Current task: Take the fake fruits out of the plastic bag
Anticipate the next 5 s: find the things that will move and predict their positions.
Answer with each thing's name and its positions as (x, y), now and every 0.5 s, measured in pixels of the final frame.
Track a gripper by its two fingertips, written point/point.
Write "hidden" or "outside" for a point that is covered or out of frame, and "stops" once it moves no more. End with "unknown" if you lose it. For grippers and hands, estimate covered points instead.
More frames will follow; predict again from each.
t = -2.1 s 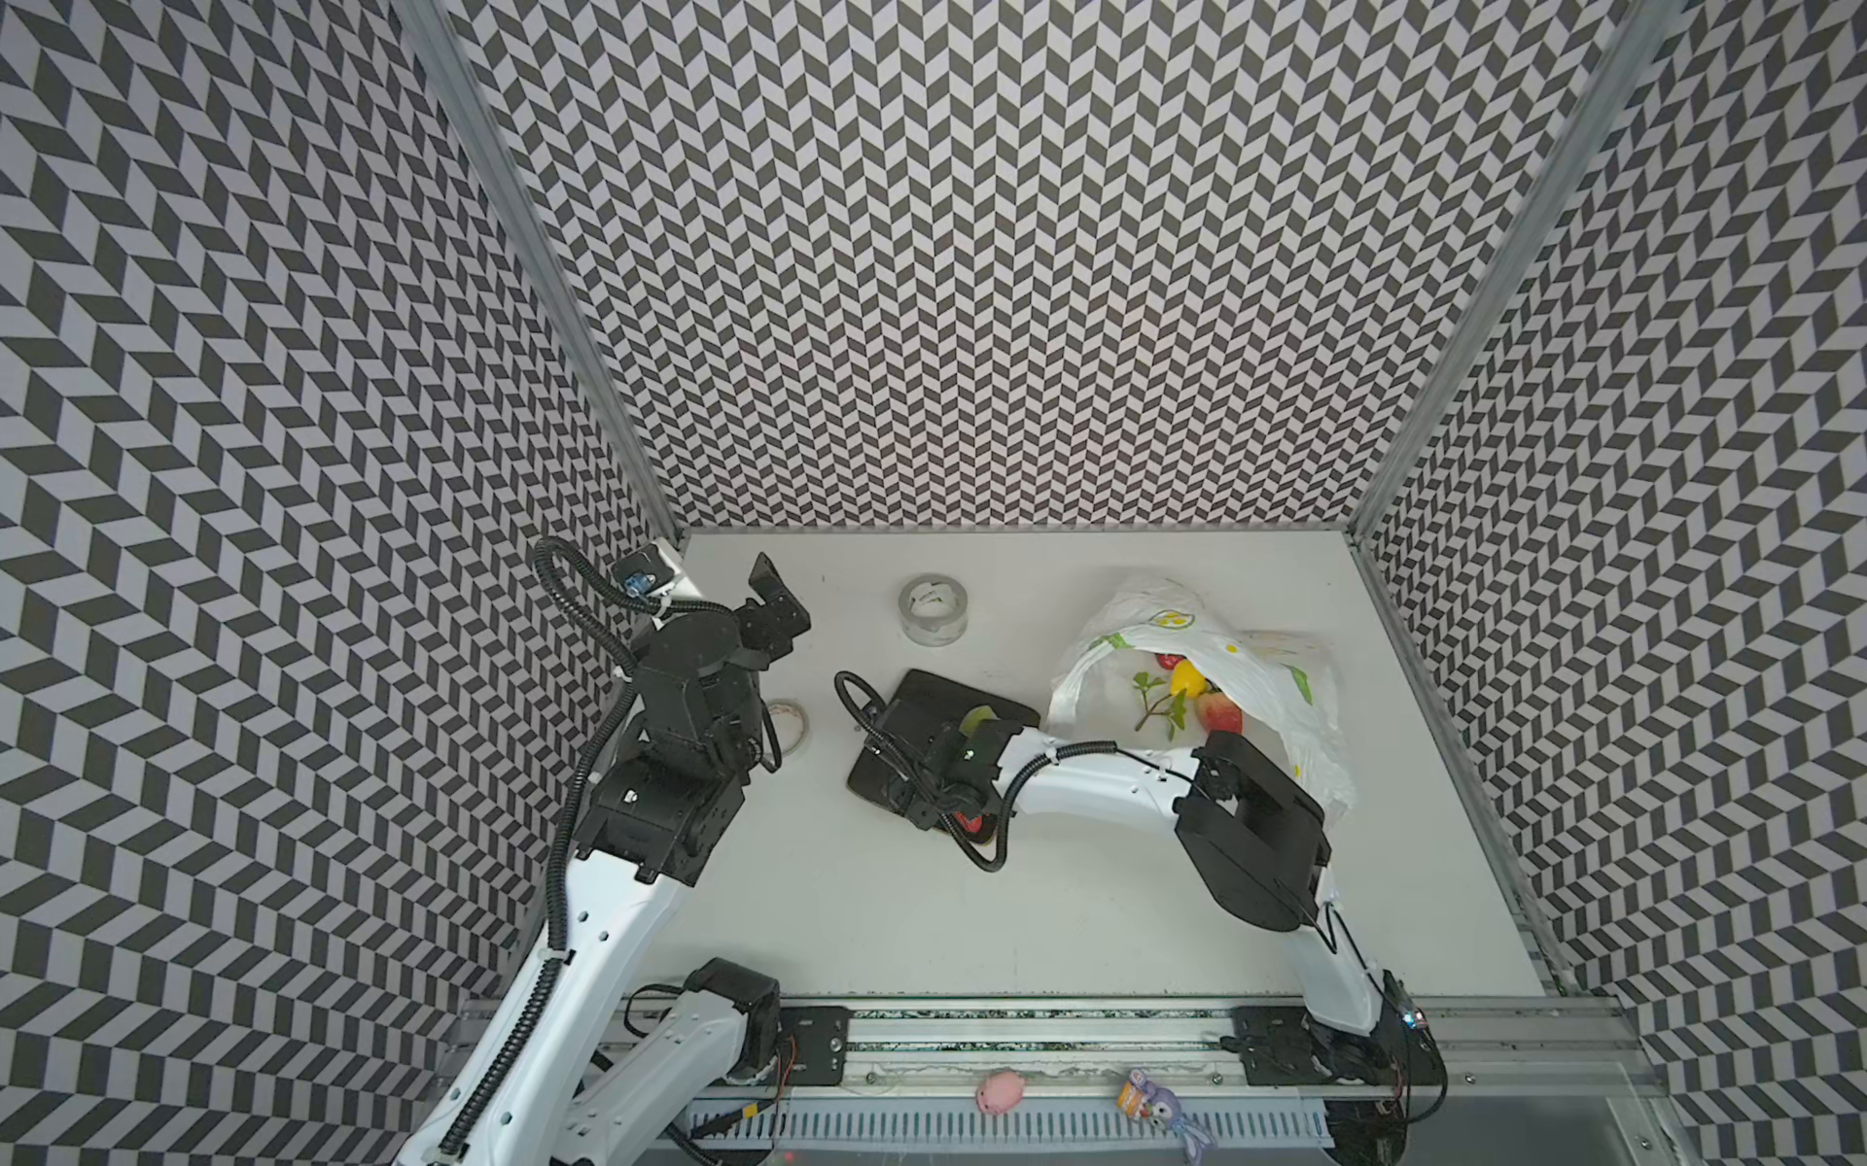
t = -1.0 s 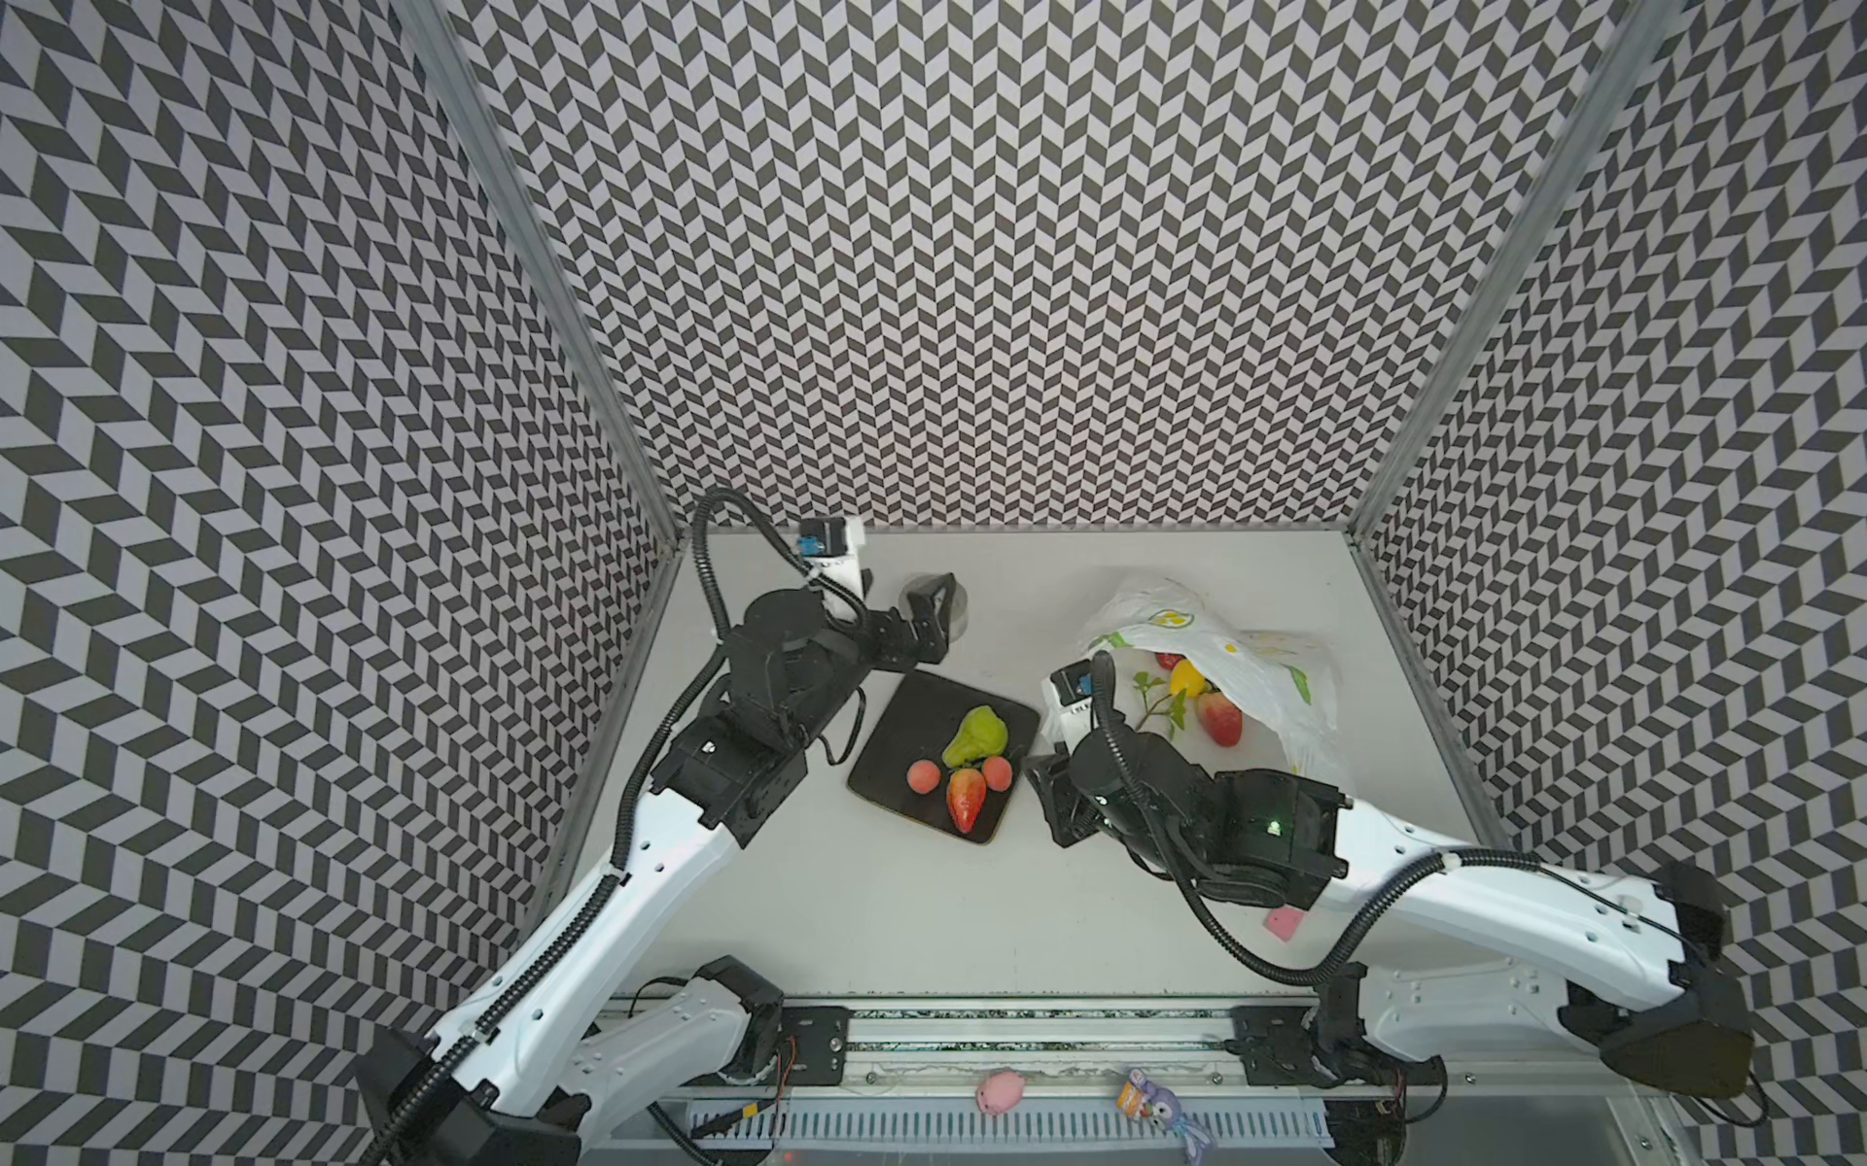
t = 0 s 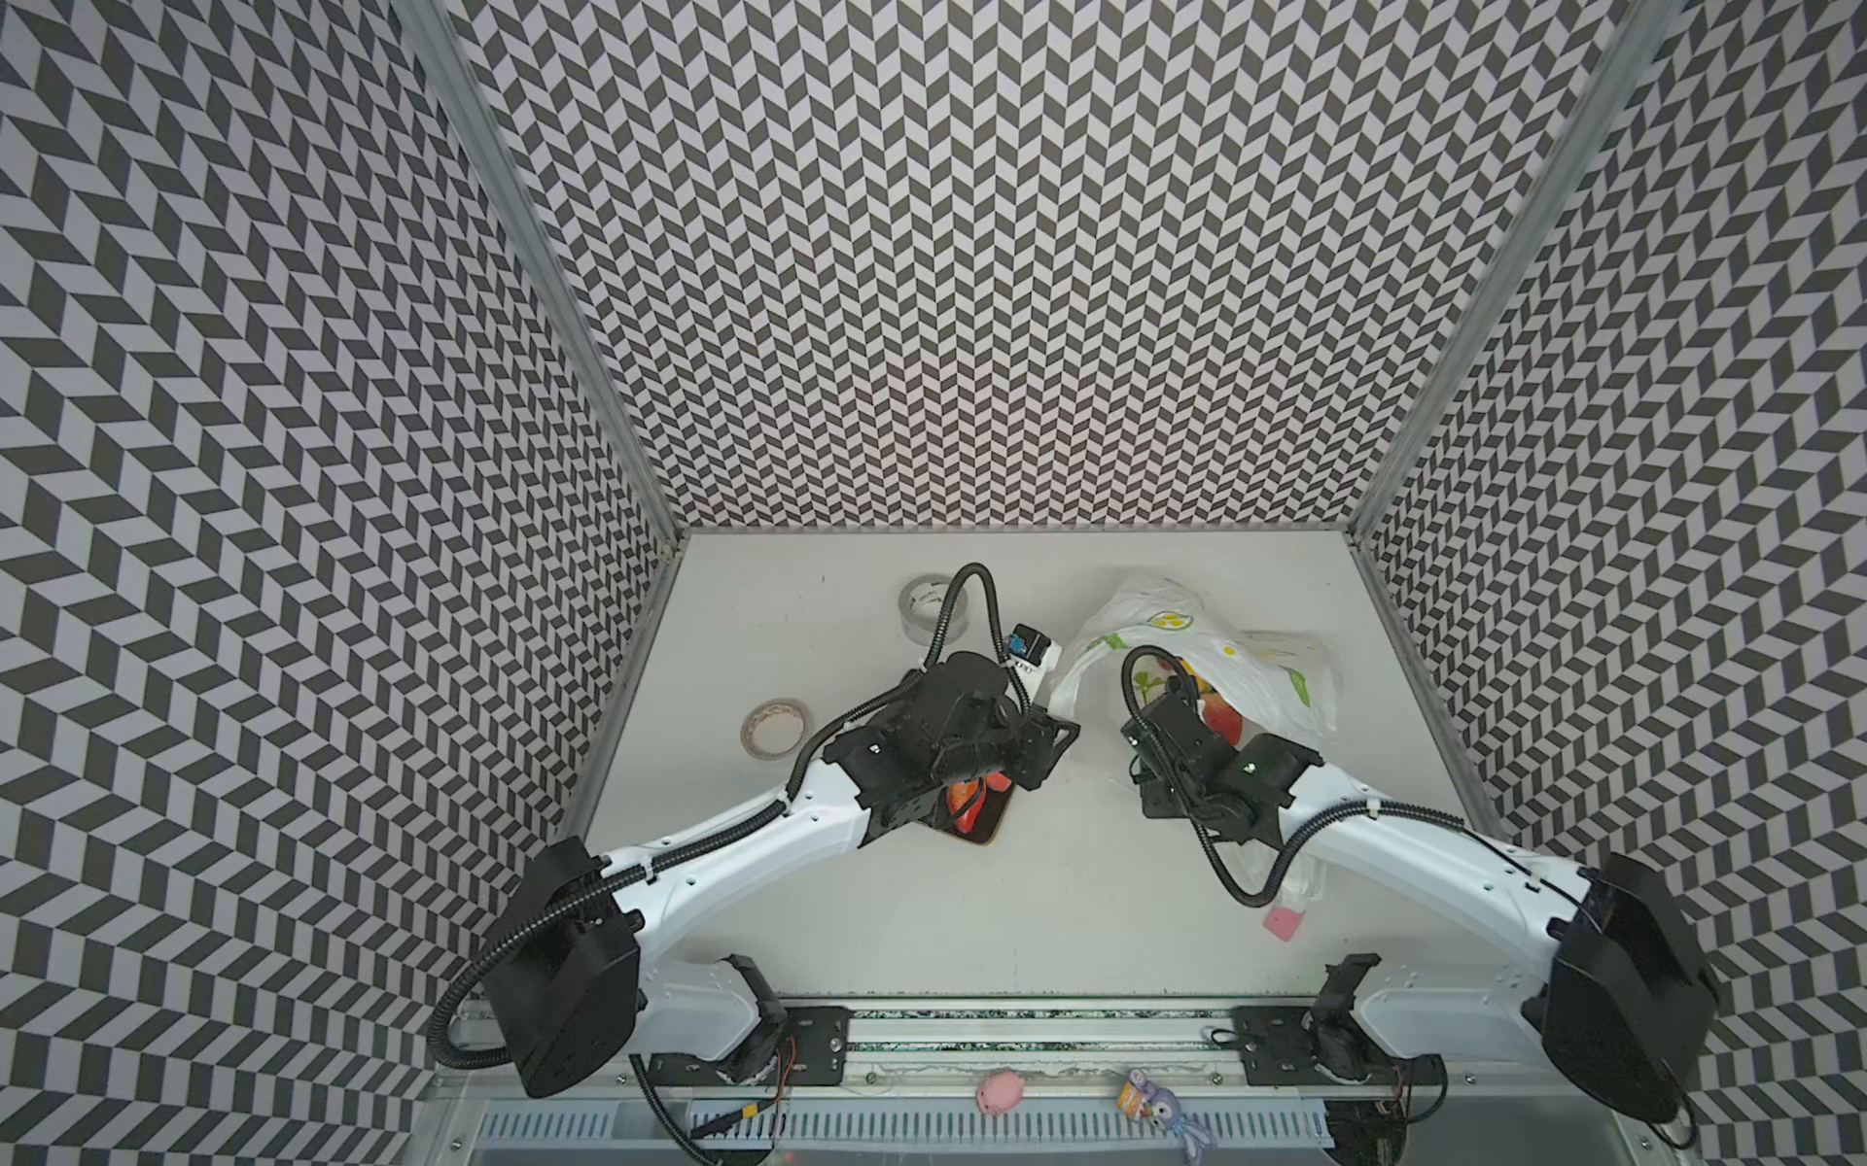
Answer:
yellow lemon with leafy stem: (1173, 694) (1173, 694) hidden hidden hidden hidden hidden hidden (1161, 697) (1166, 727) (1176, 732)
large red strawberry: (1219, 717) hidden hidden (1219, 691) (1213, 678) (1206, 664) (1205, 660) (1212, 664) hidden hidden (1225, 723)
left gripper: (1079, 726)/(1044, 775) (1085, 726)/(1068, 749) (1094, 732)/(1079, 749) (1103, 737)/(1091, 749) (1105, 735)/(1094, 747) (1108, 732)/(1096, 744) (1109, 729)/(1097, 741) (1109, 724)/(1097, 736) (1109, 714)/(1099, 728) (1109, 693)/(1097, 710) (1120, 697)/(1085, 738)
right gripper: (1141, 790)/(1132, 743) (1144, 740)/(1155, 700) (1138, 716)/(1158, 678) (1132, 691)/(1161, 656) (1129, 682)/(1160, 648) (1127, 672)/(1158, 640) (1130, 671)/(1149, 650) (1131, 688)/(1142, 672) (1139, 724)/(1145, 709) (1143, 764)/(1149, 752) (1158, 779)/(1161, 768)

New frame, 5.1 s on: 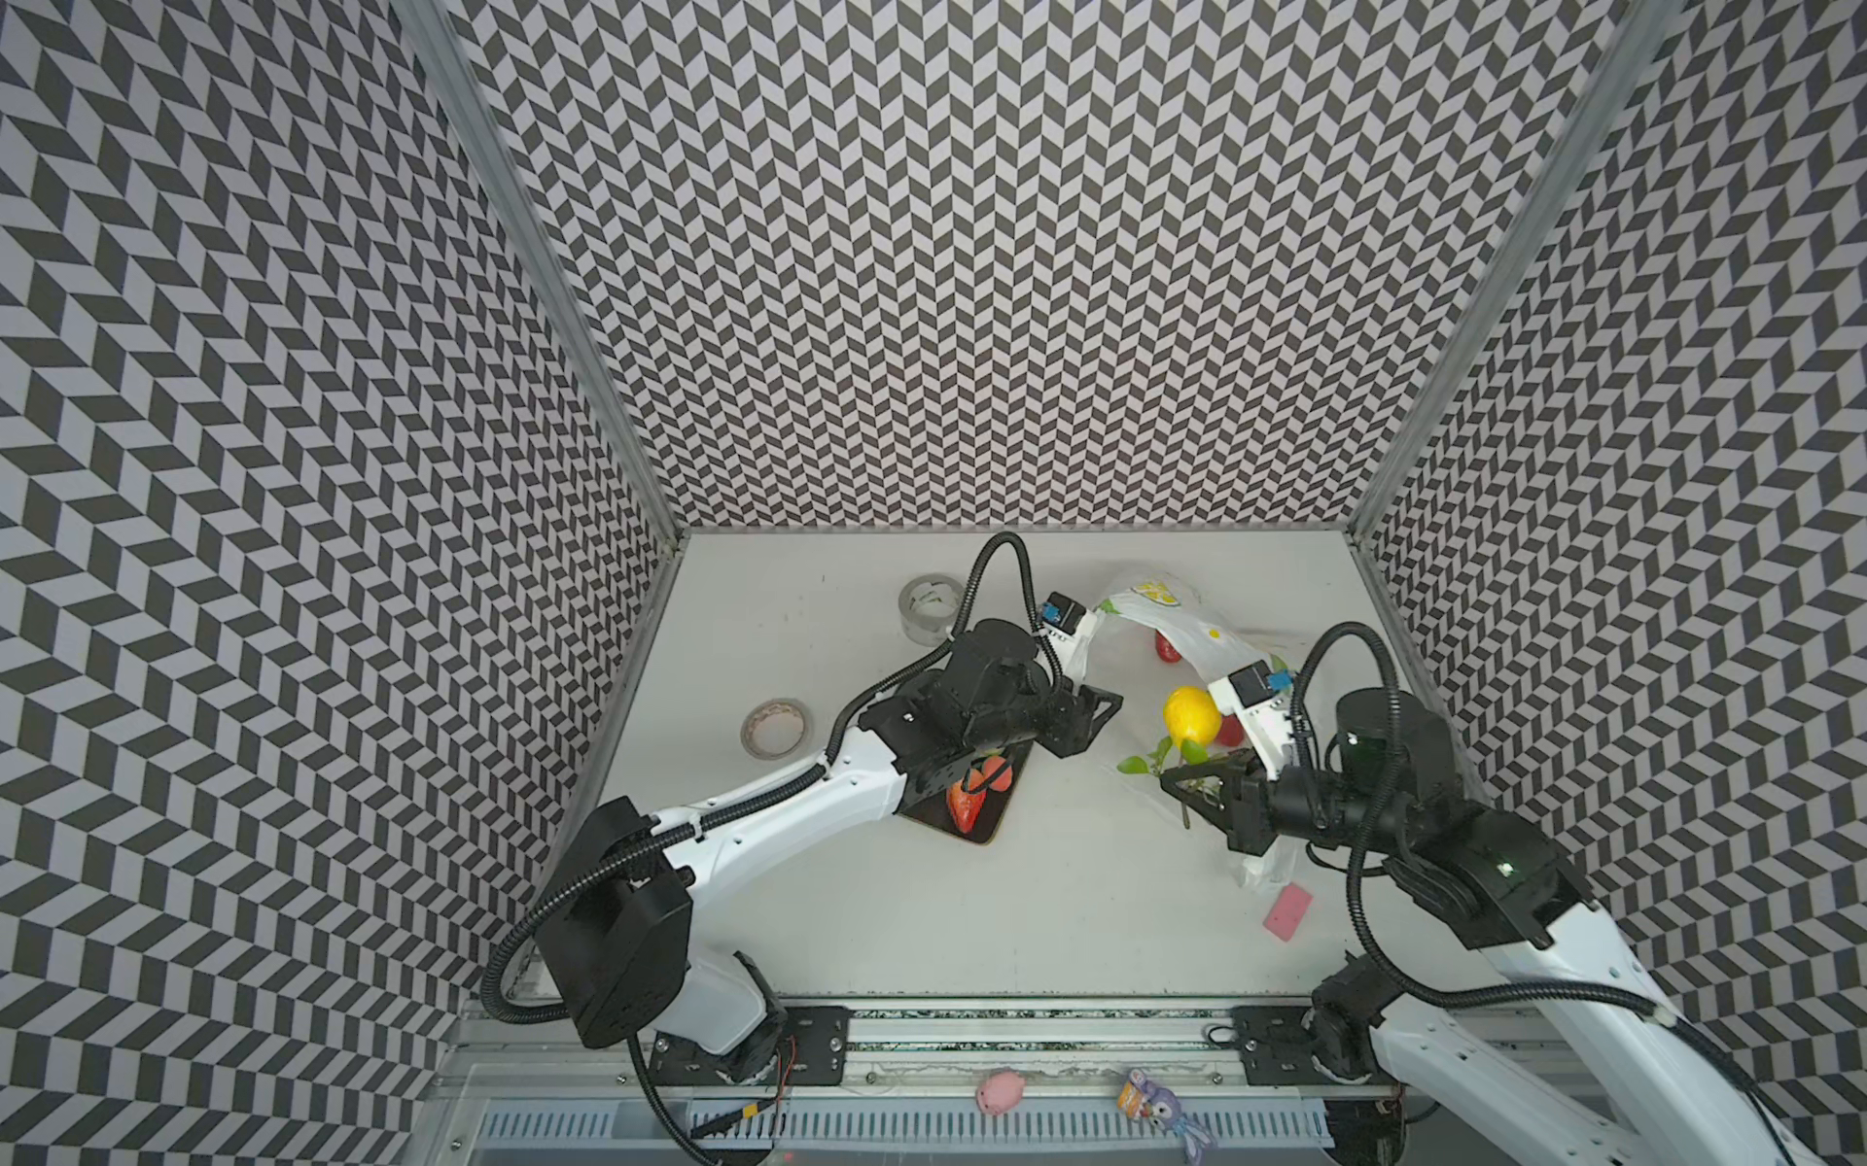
yellow lemon with leafy stem: (1178, 732) (1128, 707) (958, 737) (888, 764) (882, 759) (885, 752) (887, 749) hidden hidden hidden hidden
left gripper: (1123, 700)/(1082, 746) (1043, 649)/(1020, 710) (876, 577)/(890, 642) (821, 567)/(847, 635) (822, 563)/(849, 633) (826, 561)/(851, 631) (865, 563)/(876, 635) (988, 637)/(967, 704) (1083, 711)/(1043, 766) (1085, 712)/(1058, 747) (1099, 712)/(1085, 728)
right gripper: (1161, 781)/(1164, 770) (1111, 762)/(1117, 750) (955, 784)/(959, 772) (887, 798)/(890, 785) (879, 788)/(885, 774) (872, 780)/(876, 743) (948, 772)/(934, 723) (1074, 816)/(1053, 764) (1152, 851)/(1145, 799) (1152, 820)/(1150, 768) (1145, 783)/(1140, 734)

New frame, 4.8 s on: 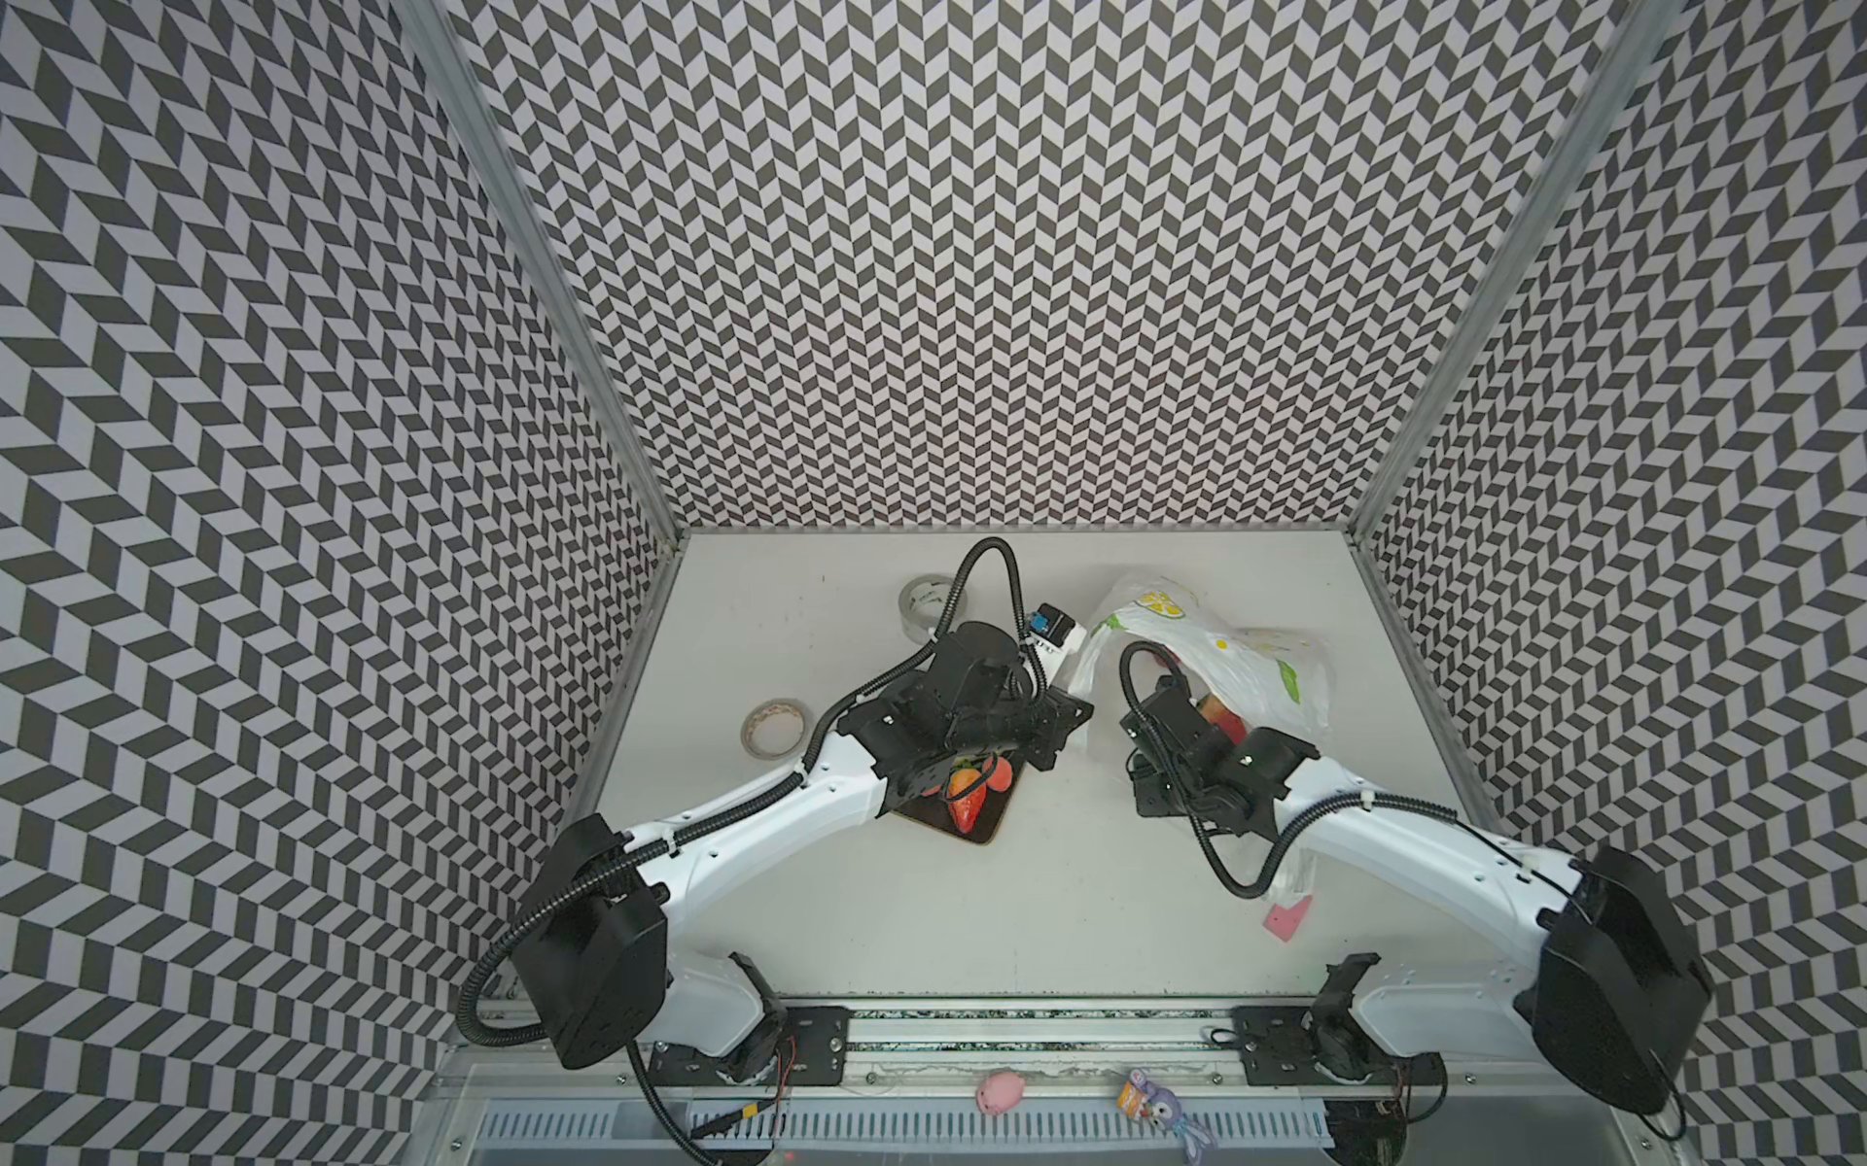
large red strawberry: (1219, 717) (1205, 689) (1190, 662) hidden hidden hidden hidden hidden hidden hidden hidden
red apple: (1167, 653) (1161, 652) (1155, 650) (1161, 638) (1160, 628) (1155, 620) stops
right gripper: (1138, 799)/(1129, 749) (1155, 759)/(1157, 711) (1173, 720)/(1184, 673) (1162, 714)/(1170, 669) (1154, 700)/(1160, 658) (1150, 688)/(1155, 647) (1152, 703)/(1153, 660) (1145, 696)/(1150, 653) (1147, 682)/(1169, 642) (1148, 676)/(1175, 642) (1157, 694)/(1177, 657)

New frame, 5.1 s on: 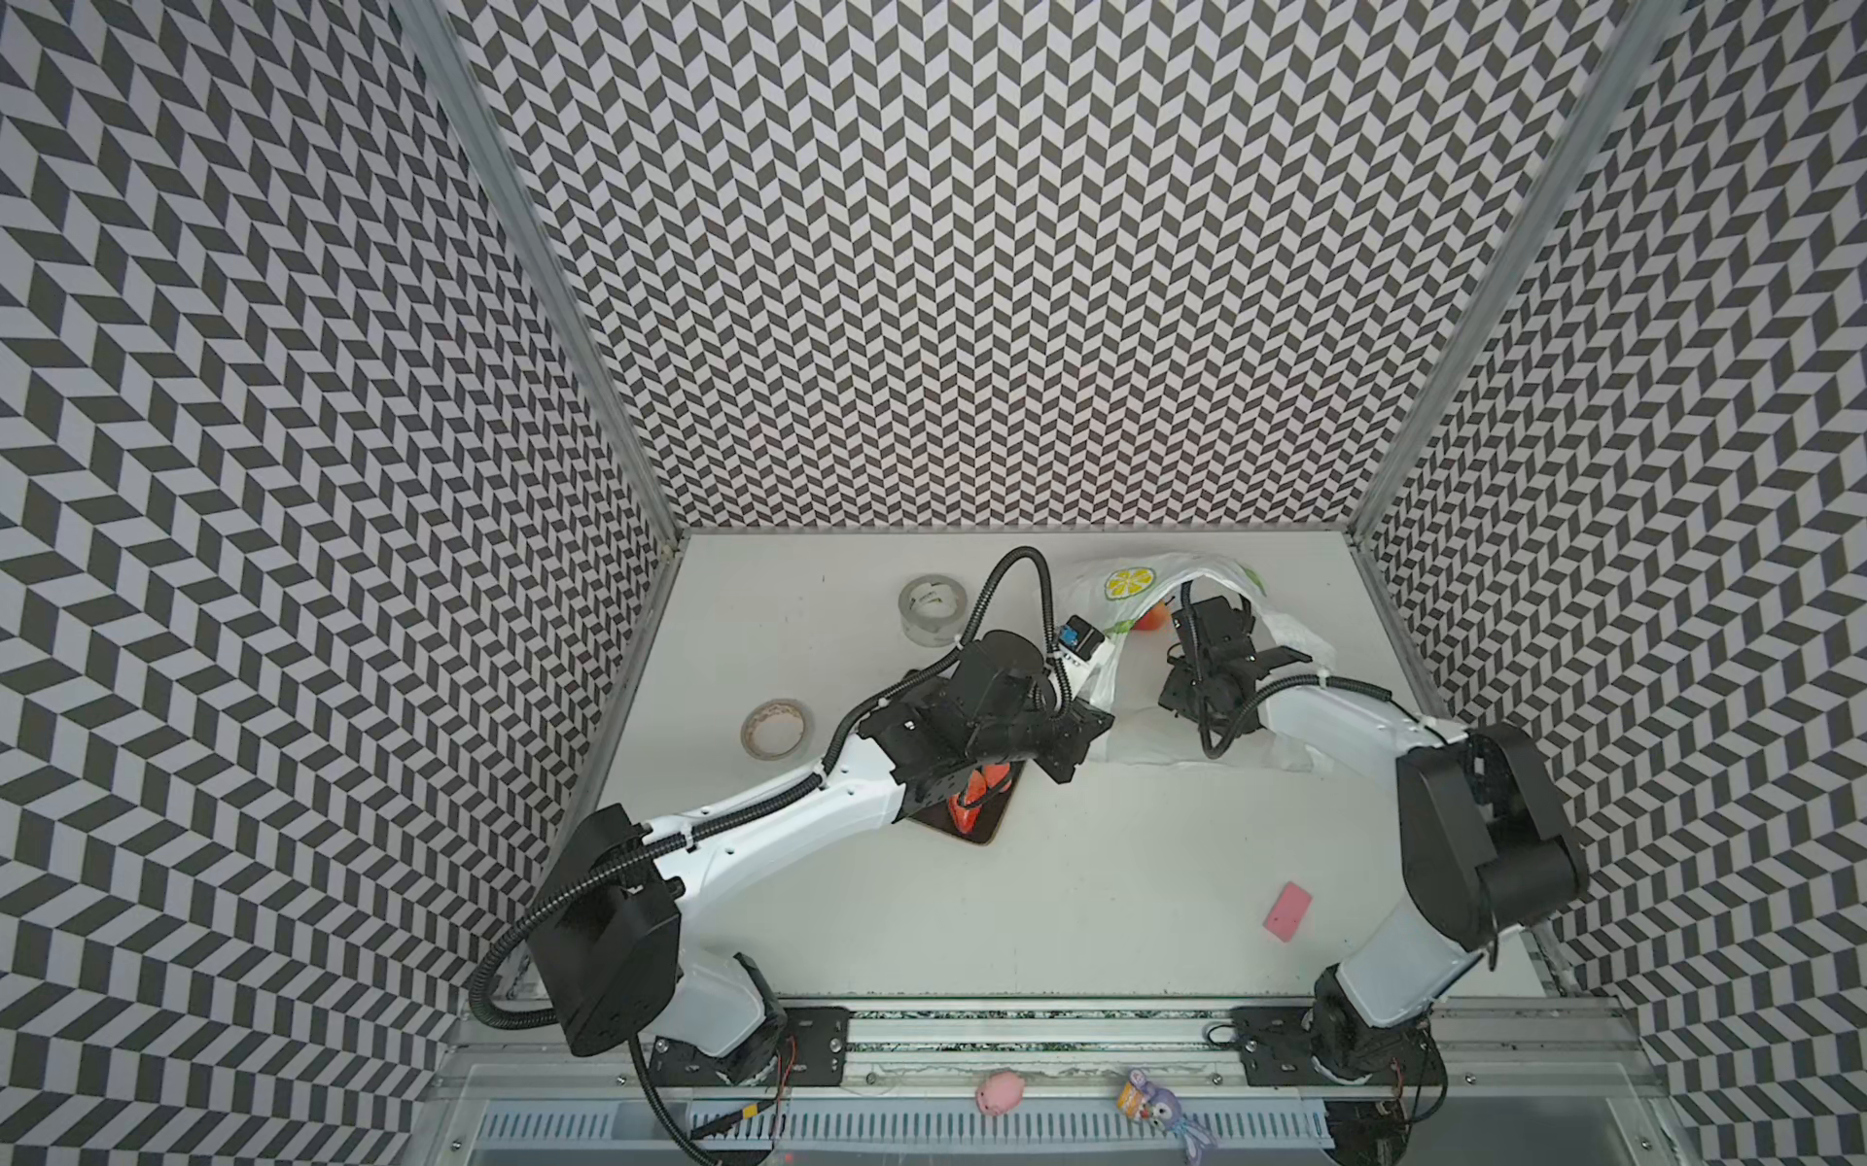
large red strawberry: hidden hidden (1208, 778) (1237, 711) (1074, 659) (939, 676) hidden hidden (948, 703) (948, 703) hidden
left gripper: (1114, 714)/(1103, 729) (1114, 703)/(1103, 717) (1123, 703)/(1079, 755) (1100, 668)/(1056, 740) (899, 542)/(913, 624) (830, 548)/(862, 629) (838, 560)/(868, 639) (848, 563)/(873, 642) (856, 565)/(879, 644) (878, 570)/(895, 647) (974, 623)/(967, 695)
right gripper: (1161, 700)/(1178, 662) (1155, 778)/(1170, 737) (1181, 810)/(1202, 767) (1237, 778)/(1205, 729) (1091, 726)/(1050, 685) (952, 724)/(928, 689) (956, 716)/(928, 684) (958, 717)/(920, 682) (964, 717)/(912, 680) (973, 660)/(938, 615) (1086, 746)/(1058, 694)

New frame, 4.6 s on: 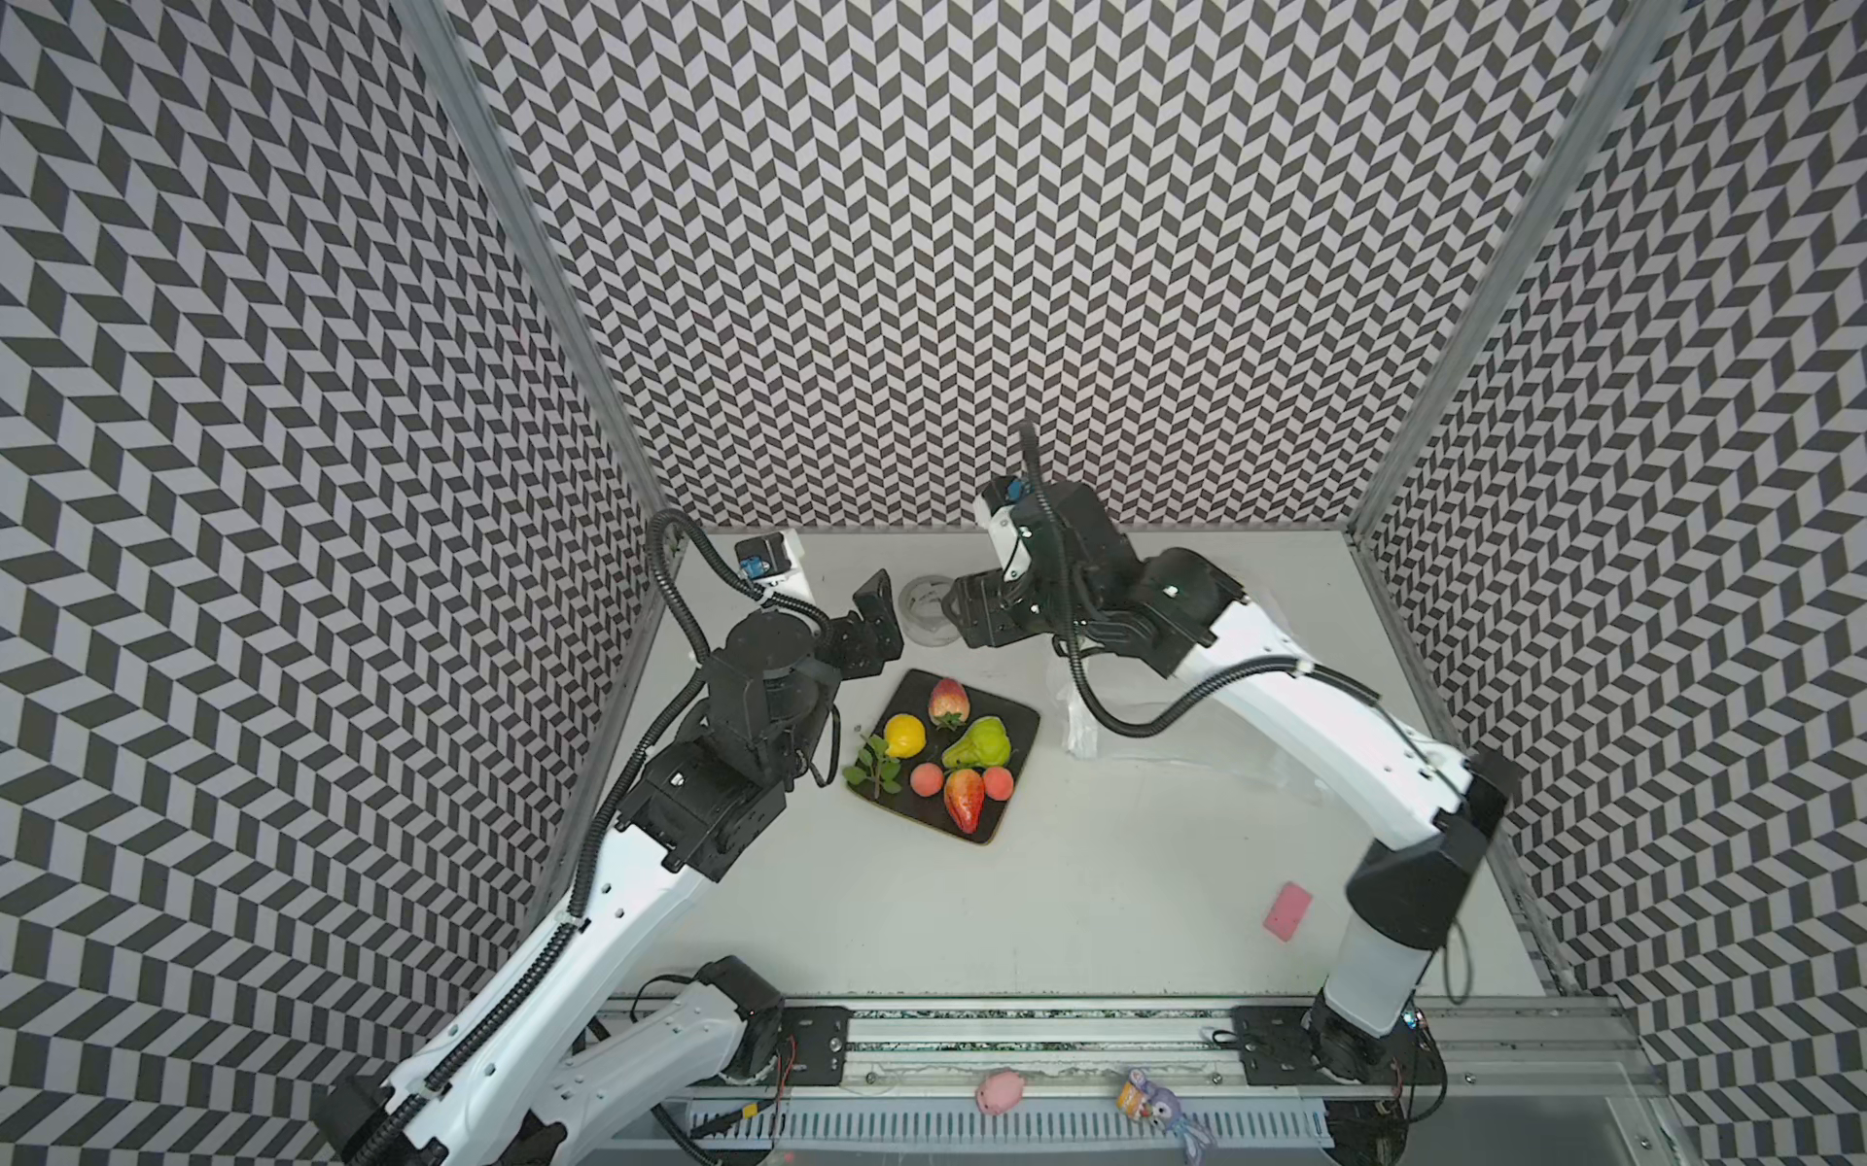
left gripper: (884, 571)/(899, 647) (996, 636)/(984, 708) (1075, 693)/(1044, 756) (1106, 704)/(1071, 757) (1107, 692)/(1084, 729) (1107, 689)/(1096, 710) (1119, 692)/(1106, 710) stops
right gripper: (974, 644)/(945, 598) (1114, 771)/(1087, 718) (1152, 796)/(1133, 746) (1139, 761)/(1121, 716) (1138, 739)/(1114, 689) (1140, 716)/(1118, 661) (1152, 693)/(1137, 638) (1161, 685)/(1147, 632) (1155, 679)/(1141, 630) stops

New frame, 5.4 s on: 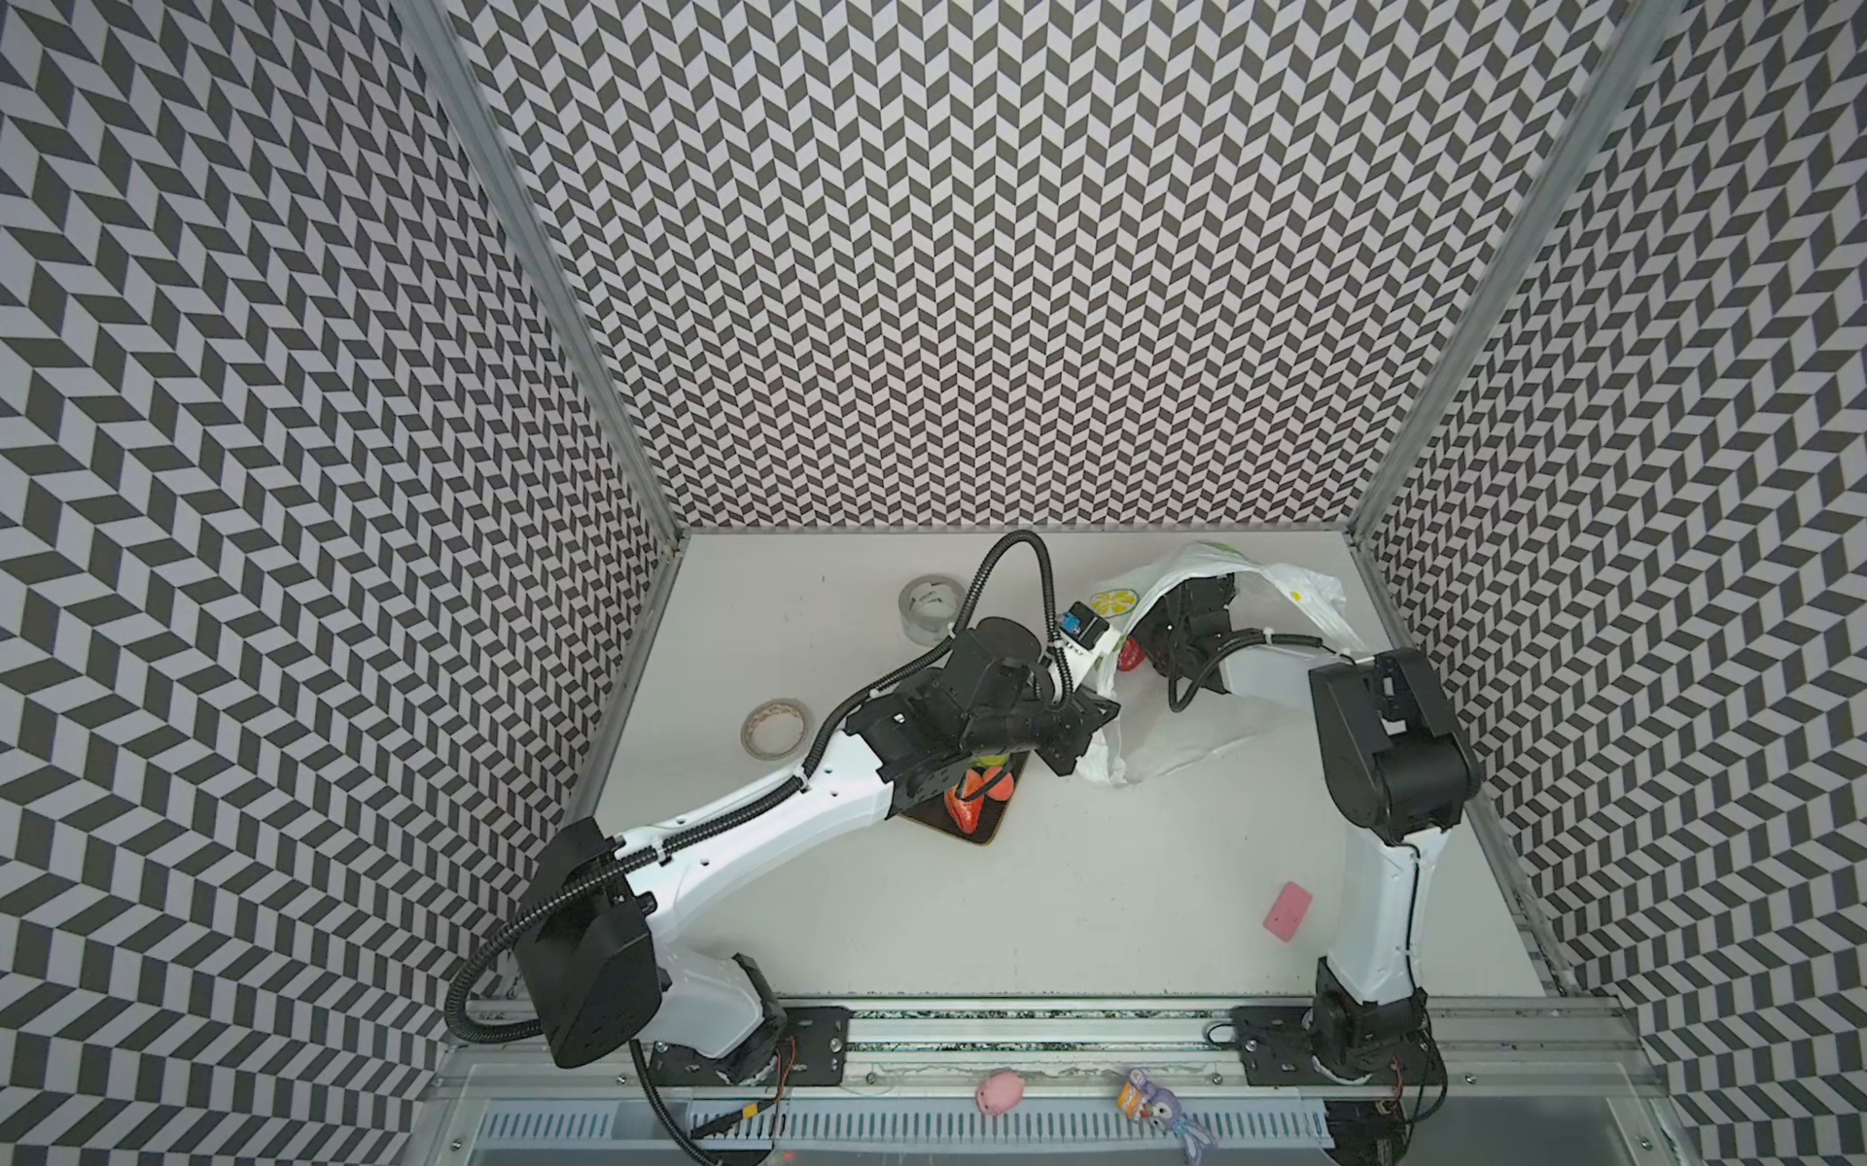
white printed plastic bag: (1214, 650) (1200, 661) (1196, 658) (1189, 653) (1184, 650) (1187, 649) (1193, 647) (1193, 641) (1193, 641) (1183, 643) (1176, 644)
red apple: (1129, 653) (1133, 671) (1134, 673) (1129, 673) (1126, 673) (1136, 677) (1155, 700) (1173, 752) (1234, 770) (1174, 707) (1094, 673)
left gripper: (1120, 705)/(1109, 720) (1111, 711)/(1100, 726) (1111, 711)/(1100, 726) (1111, 711)/(1100, 726) (1111, 711)/(1100, 725) (1111, 703)/(1100, 718) (1109, 697)/(1100, 714) (1114, 700)/(1103, 720) (1126, 708)/(1079, 764) (1033, 650)/(1009, 713) (931, 589)/(931, 659)
right gripper: (1155, 665)/(1141, 621) (1155, 682)/(1140, 637) (1140, 688)/(1126, 642) (1131, 688)/(1120, 645) (1126, 687)/(1117, 650) (1134, 688)/(1121, 656) (1147, 711)/(1132, 679) (1164, 764)/(1147, 732) (1228, 784)/(1211, 749) (1171, 735)/(1145, 695) (1094, 708)/(1065, 670)

